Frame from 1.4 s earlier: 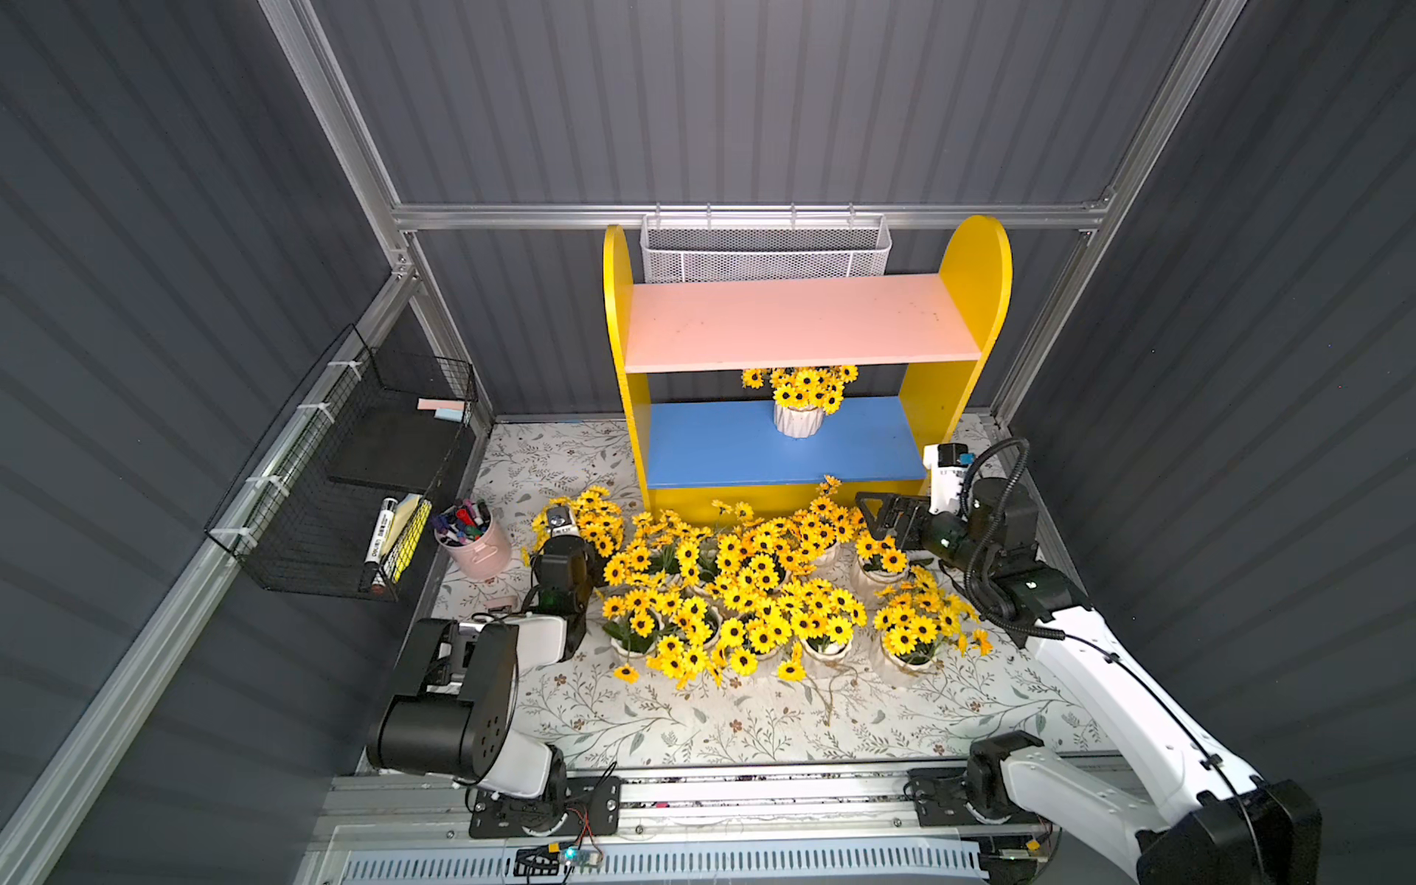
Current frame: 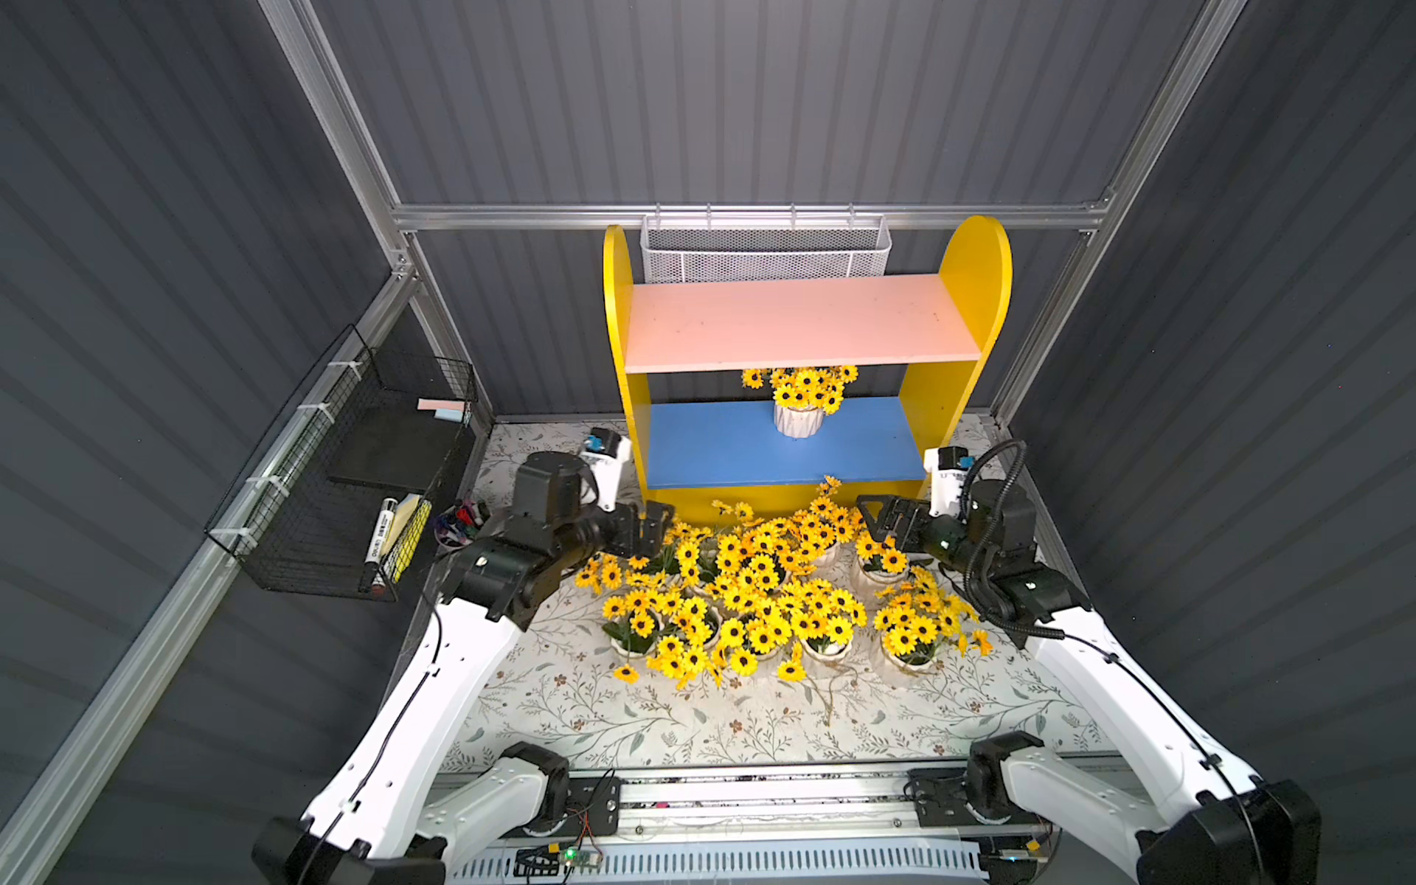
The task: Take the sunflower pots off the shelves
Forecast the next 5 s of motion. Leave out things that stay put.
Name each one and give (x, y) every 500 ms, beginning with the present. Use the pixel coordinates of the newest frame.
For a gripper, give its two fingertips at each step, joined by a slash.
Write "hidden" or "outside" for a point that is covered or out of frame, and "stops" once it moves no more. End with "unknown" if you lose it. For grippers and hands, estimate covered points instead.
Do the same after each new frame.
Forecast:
sunflower pot, white ribbed: (801, 398) (801, 398) (801, 398) (796, 398) (790, 398) (787, 399) (783, 400) (779, 416) (779, 427) (737, 522) (639, 590)
left gripper: (659, 549)/(673, 507) (680, 544)/(702, 503) (701, 540)/(732, 500) (695, 549)/(726, 509) (693, 549)/(723, 509) (689, 548)/(719, 507) (686, 546)/(715, 504) (651, 535)/(670, 489) (644, 533)/(659, 487) (624, 527)/(635, 482) (581, 517)/(586, 473)
right gripper: (872, 535)/(856, 498) (844, 499)/(830, 464) (816, 462)/(803, 429) (799, 434)/(794, 407) (785, 431)/(783, 407) (781, 435)/(781, 409) (777, 438)/(779, 412) (772, 467)/(770, 438) (772, 482)/(768, 451) (746, 586)/(752, 555) (648, 638)/(660, 609)

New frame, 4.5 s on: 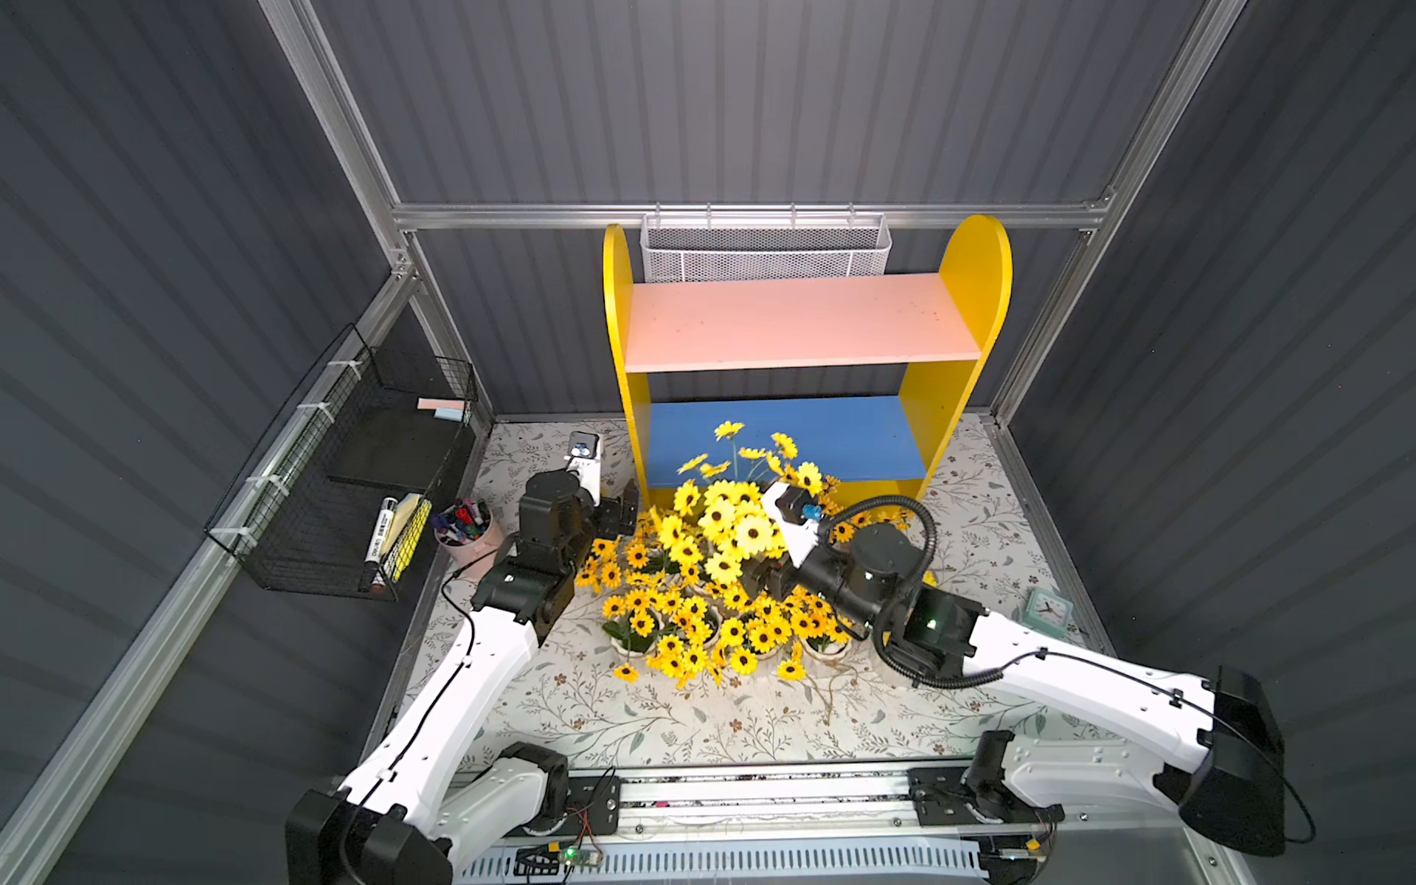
sunflower pot, white ribbed: (737, 522) (639, 590) (551, 649) (537, 649) (540, 638) (524, 649) (526, 652) (539, 651) (550, 644) stops
sunflower pot: (637, 624) (640, 623) (642, 621) (647, 619) (651, 616) (651, 618) (652, 619) (660, 618) (672, 615) stops
sunflower pot: (695, 633) (697, 629) (700, 625) (704, 621) (708, 618) (709, 620) (712, 623) (719, 621) (728, 616) (730, 618) hidden
left gripper: (624, 527)/(635, 482) (581, 517)/(586, 473) (546, 508)/(546, 465) (553, 506)/(553, 463) (562, 502)/(561, 458) (565, 500)/(565, 455) (570, 498)/(571, 454) (575, 498)/(577, 454) (580, 498)/(583, 454) (583, 498)/(590, 454) (586, 496)/(597, 450)
right gripper: (746, 586)/(752, 555) (648, 638)/(660, 609) (560, 683)/(577, 656) (543, 684)/(561, 658) (543, 672)/(560, 647) (528, 689)/(543, 663) (529, 693)/(545, 667) (544, 691)/(560, 665) (560, 688)/(580, 658) (572, 698)/(596, 664) (598, 680)/(626, 648)

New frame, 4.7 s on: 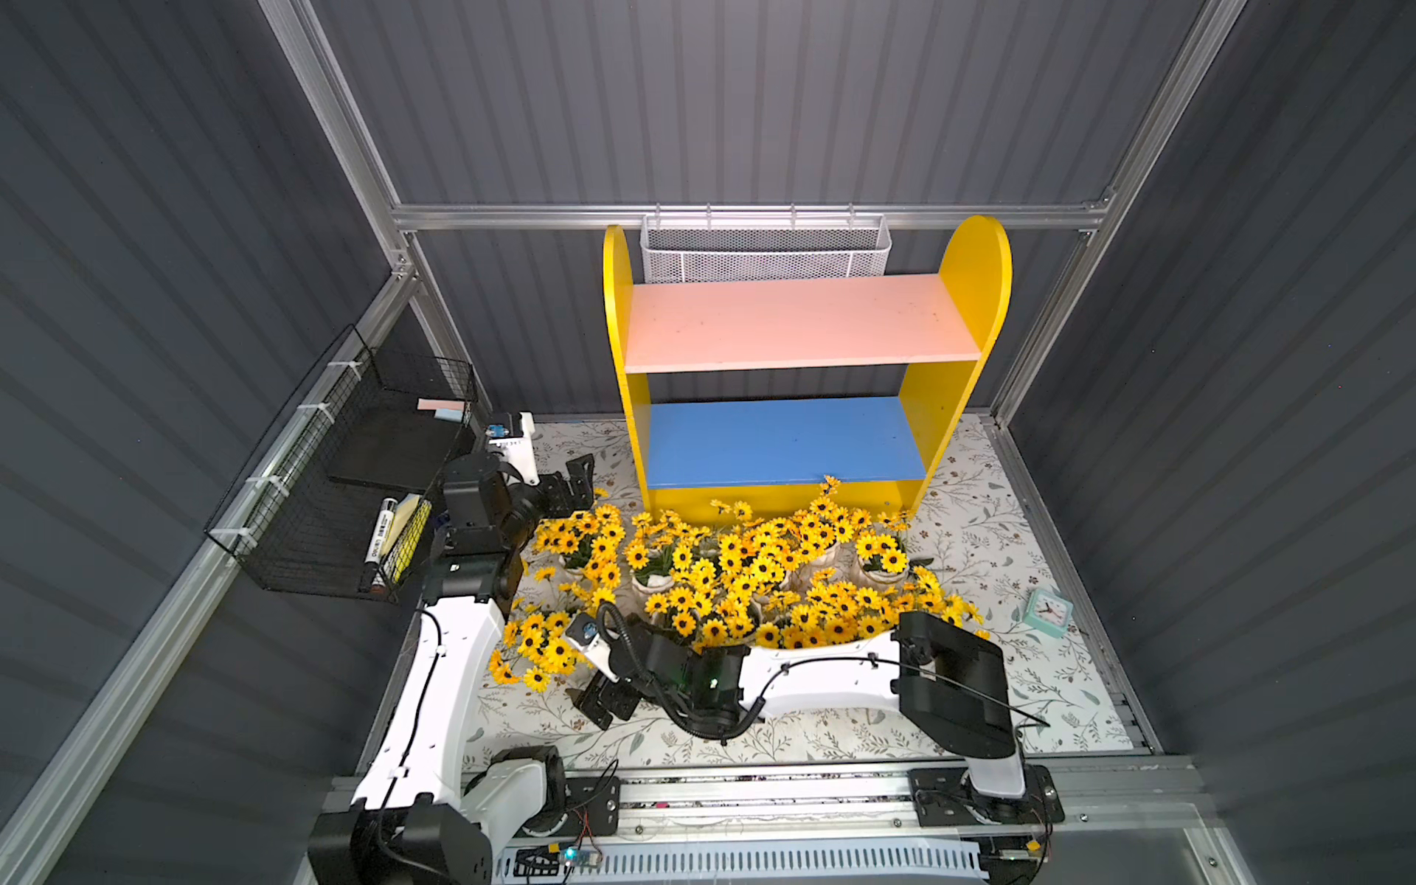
sunflower pot, white ribbed: (553, 642) (553, 642) (553, 642) (553, 642) (555, 639) (557, 631) (557, 633) (559, 647) (563, 653) (565, 653) (589, 647)
left gripper: (584, 498)/(593, 454) (588, 494)/(600, 448) (590, 522)/(602, 477) (580, 557)/(584, 515) (584, 606)/(586, 564) (552, 588)/(591, 571) (521, 578)/(595, 577) (473, 593)/(562, 588) (433, 623)/(511, 606) (441, 647)/(518, 624) (470, 636)/(547, 618)
right gripper: (575, 704)/(602, 668) (614, 665)/(642, 635) (808, 562)/(808, 515) (937, 538)/(946, 489) (978, 544)/(996, 504) (953, 551)/(965, 514) (936, 554)/(943, 519) stops

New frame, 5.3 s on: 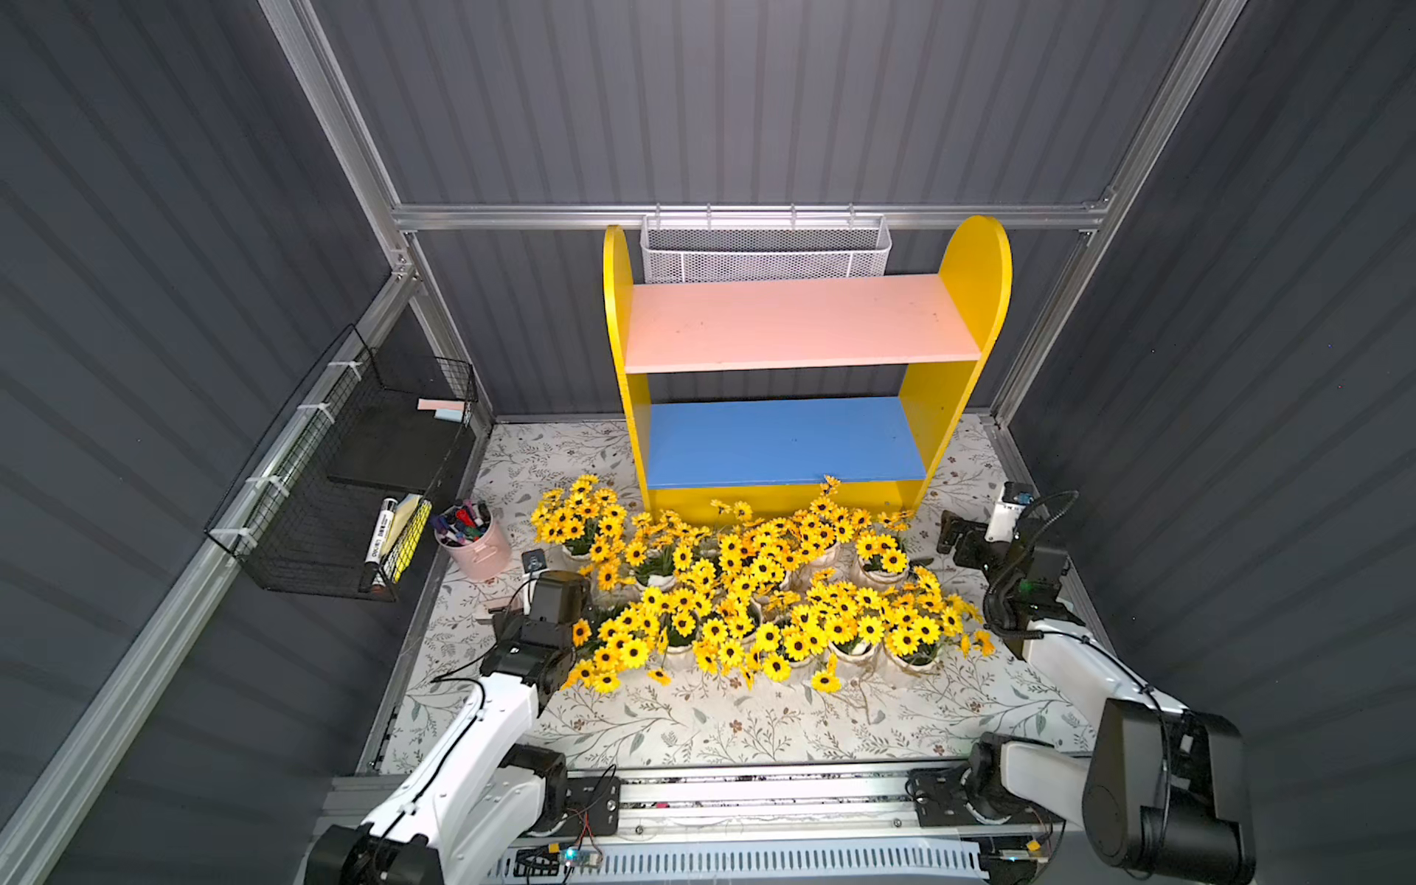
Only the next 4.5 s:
left gripper: (496, 615)/(573, 606) (471, 593)/(553, 591) (449, 591)/(544, 582) (485, 606)/(557, 597) (511, 593)/(575, 580) (519, 582)/(580, 572) (528, 571)/(585, 563) (534, 563)/(589, 557) stops
right gripper: (936, 549)/(945, 511) (936, 551)/(945, 513) (934, 553)/(940, 516) (929, 555)/(931, 518) (918, 562)/(918, 527) (913, 563)/(913, 528) stops

